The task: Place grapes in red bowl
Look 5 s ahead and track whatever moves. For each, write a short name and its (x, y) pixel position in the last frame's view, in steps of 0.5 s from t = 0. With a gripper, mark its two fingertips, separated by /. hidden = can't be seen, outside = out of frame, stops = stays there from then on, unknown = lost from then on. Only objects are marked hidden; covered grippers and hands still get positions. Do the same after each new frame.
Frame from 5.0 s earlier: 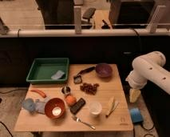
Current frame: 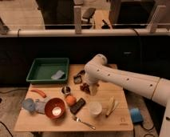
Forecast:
robot's right gripper: (92, 94)/(84, 78) (89, 94)/(82, 78) (87, 93)/(81, 78) (86, 93)/(81, 78) (86, 93)/(82, 79) (86, 94)/(81, 80) (86, 94)/(81, 81) (85, 93)/(80, 81) (84, 92)/(80, 82) (82, 88)/(81, 85) (82, 86)/(81, 85)

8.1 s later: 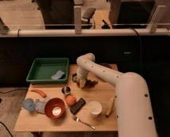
bunch of red grapes: (87, 84) (86, 83) (84, 82) (82, 80) (79, 79) (75, 78) (72, 77) (68, 75) (65, 74) (61, 72) (61, 72)
robot's right gripper: (78, 83)/(77, 81) (77, 82)/(76, 81) (77, 81)/(77, 80) (76, 80)/(75, 80) (73, 79)/(72, 78) (70, 78)/(69, 77) (67, 79)/(67, 78) (64, 76)/(63, 75) (60, 73)/(59, 73) (56, 72)/(56, 71) (55, 71)/(54, 71)

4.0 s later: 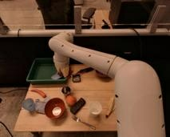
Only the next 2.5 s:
bunch of red grapes: (65, 74) (61, 72) (61, 72) (57, 81) (53, 88) (50, 92)
robot's right gripper: (60, 73)/(59, 73) (56, 72)/(56, 71) (55, 71)/(54, 71) (53, 79)/(52, 79) (47, 88)/(46, 88) (45, 95)/(43, 95)

